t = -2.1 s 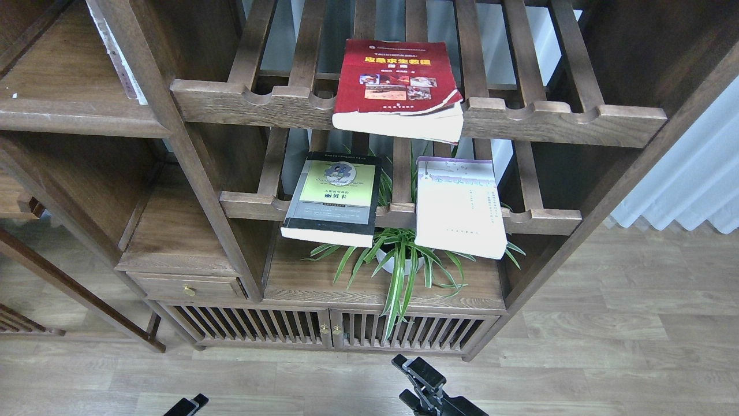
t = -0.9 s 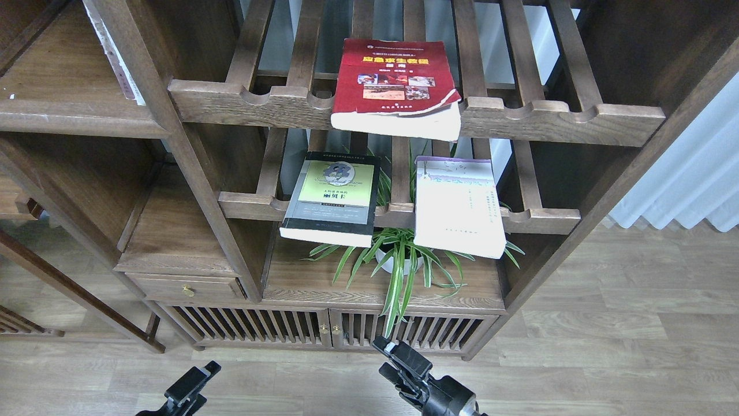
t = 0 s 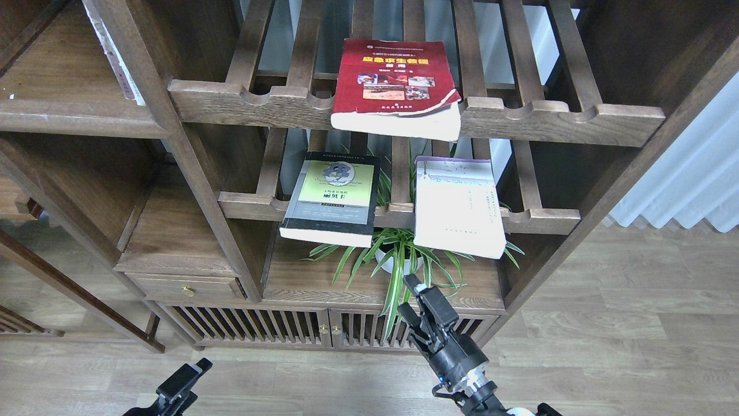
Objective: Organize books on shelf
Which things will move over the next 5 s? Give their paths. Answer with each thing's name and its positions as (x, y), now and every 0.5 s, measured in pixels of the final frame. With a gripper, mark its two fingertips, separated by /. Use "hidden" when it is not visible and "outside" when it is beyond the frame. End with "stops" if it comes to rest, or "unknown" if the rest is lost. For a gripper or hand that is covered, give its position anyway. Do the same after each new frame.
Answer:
white and lavender book: (458, 207) (458, 207) (457, 205) (451, 205) (428, 238) (401, 318) (372, 348) (336, 374) (328, 386) (316, 387) (240, 371)
robot's left gripper: (189, 363)/(224, 393) (183, 366)/(219, 396) (182, 364)/(218, 393) (176, 363)/(212, 393) (181, 366)/(216, 396) (195, 363)/(229, 393) (247, 351)/(281, 384) (288, 354)/(321, 388) (316, 370)/(329, 385) (314, 377)/(316, 379) (214, 351)/(217, 353)
robot's right gripper: (430, 267)/(388, 287) (461, 236)/(418, 249) (476, 230)/(450, 234) (459, 232)/(457, 232) (433, 283)/(431, 284) (412, 334)/(410, 335) (389, 366)/(386, 368) (354, 390)/(352, 392) (346, 406)/(343, 409) (356, 397)/outside (361, 395)/outside

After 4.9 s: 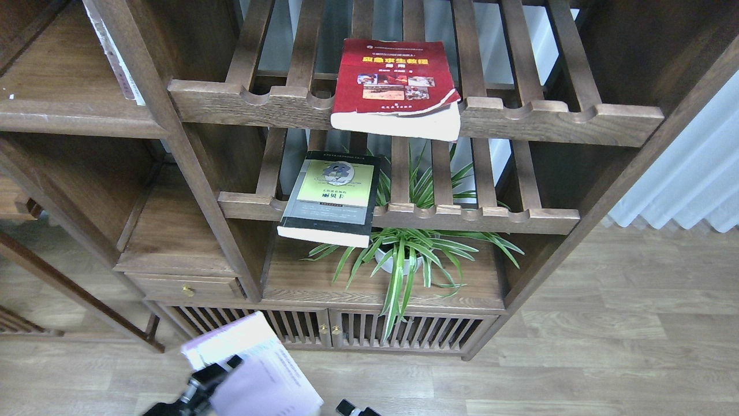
white and lavender book: (252, 377) (178, 337) (31, 232) hidden hidden hidden hidden hidden (62, 3) (75, 42) (80, 44)
robot's left gripper: (238, 361)/(240, 363) (127, 290)/(131, 292) outside outside outside outside outside outside outside outside outside
robot's right gripper: (360, 396)/outside (365, 398)/outside (368, 403)/outside (370, 407)/outside (369, 415)/outside (370, 415)/outside (370, 414)/outside (372, 412)/outside (372, 408)/outside (372, 406)/outside (392, 378)/(357, 410)

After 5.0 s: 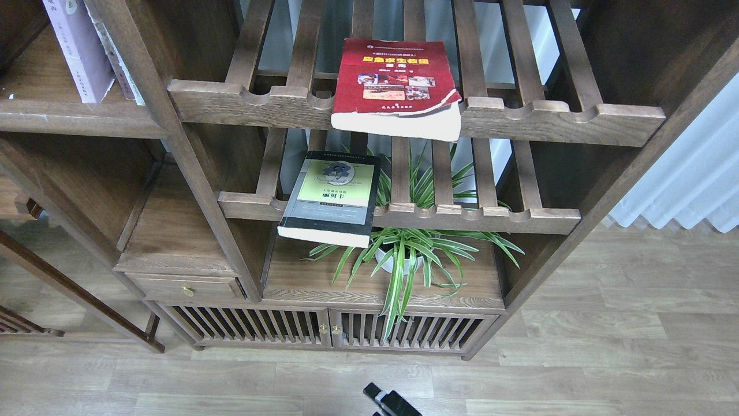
robot's left gripper: outside outside outside/(47, 192) (11, 252)/(73, 284) (18, 271)/(78, 302) (13, 272)/(74, 303) (11, 271)/(71, 302) (5, 272)/(67, 302) stops
robot's right gripper: (392, 378)/(357, 410) (397, 361)/(361, 390) (404, 323)/(365, 348) (429, 248)/(385, 267) (504, 154)/(450, 173) (470, 125)/(412, 156) (424, 123)/(365, 162) (411, 102)/(348, 145) (397, 117)/(340, 158) (408, 103)/(352, 141) (423, 84)/(364, 120)

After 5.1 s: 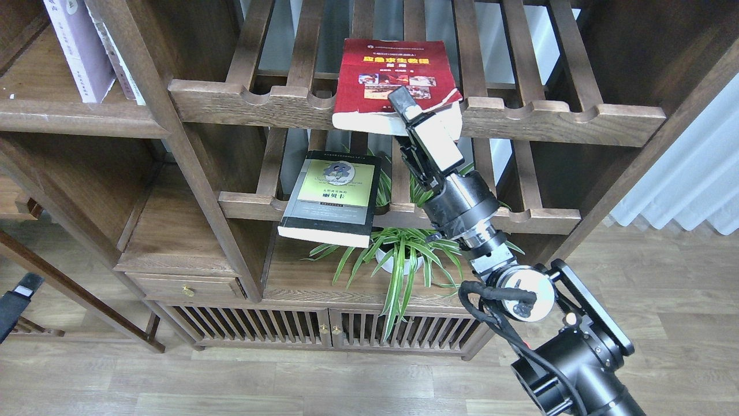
red book: (396, 88) (396, 88) (396, 88) (396, 86) (396, 84) (403, 108) (428, 160) (455, 204) (475, 242) (489, 265) (457, 300)
robot's left gripper: (1, 271)/(64, 301) outside/(62, 300) outside/(62, 299) outside/(61, 298) outside/(59, 302) outside/(57, 308) (4, 281)/(65, 309) (15, 283)/(74, 311) (22, 285)/(80, 314) (40, 292)/(95, 322) (84, 313)/(131, 344)
robot's right gripper: (423, 84)/(364, 120) (426, 80)/(372, 112) (420, 86)/(374, 113) (412, 88)/(384, 104) (395, 102)/(387, 107) (416, 159)/(411, 161) (468, 206)/(463, 208) (507, 237)/(502, 239) (524, 252)/(518, 253) (542, 285)/(537, 287) (489, 309)/(486, 310)

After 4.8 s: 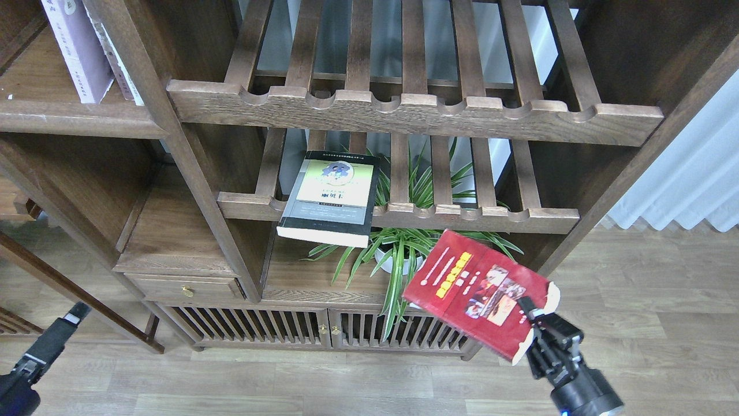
red book: (480, 295) (412, 312) (347, 330) (327, 342) (323, 349) (322, 352) (220, 335) (88, 295) (2, 237) hidden (7, 9)
robot's left gripper: (66, 305)/(116, 336) (147, 329)/(191, 358) (240, 332)/(282, 360) (299, 344)/(334, 373) (302, 336)/(319, 347) (309, 336)/(310, 336) (236, 327)/(236, 327) (35, 275)/(35, 275) outside outside outside
robot's right gripper: (507, 308)/(504, 309) (434, 319)/(432, 320) (380, 333)/(378, 334) (367, 342)/(364, 344) (364, 352)/(361, 354) (377, 354)/(348, 372) (386, 347)/(343, 378) (383, 350)/(340, 382) (382, 355)/(340, 389) (383, 362)/(341, 396) (383, 363)/(341, 397)

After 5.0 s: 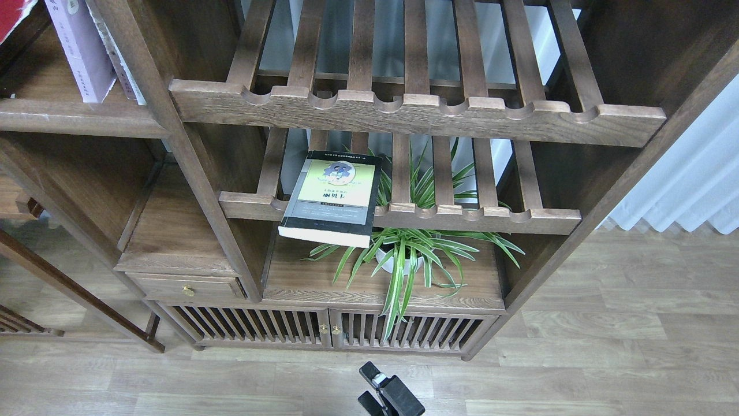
robot's left gripper: outside outside outside outside outside outside/(18, 91) (36, 155)/(84, 197) (34, 236)/(84, 278) (21, 271)/(72, 308) (18, 276)/(69, 312) (11, 278)/(63, 314)
robot's right gripper: (383, 363)/(341, 397) (383, 364)/(341, 398) (383, 364)/(341, 398) (384, 360)/(342, 393) (386, 356)/(344, 389) (389, 351)/(348, 383) (395, 342)/(356, 374) (393, 302)/(355, 333) (390, 248)/(350, 279) (391, 212)/(350, 243) (369, 231)/(333, 267)

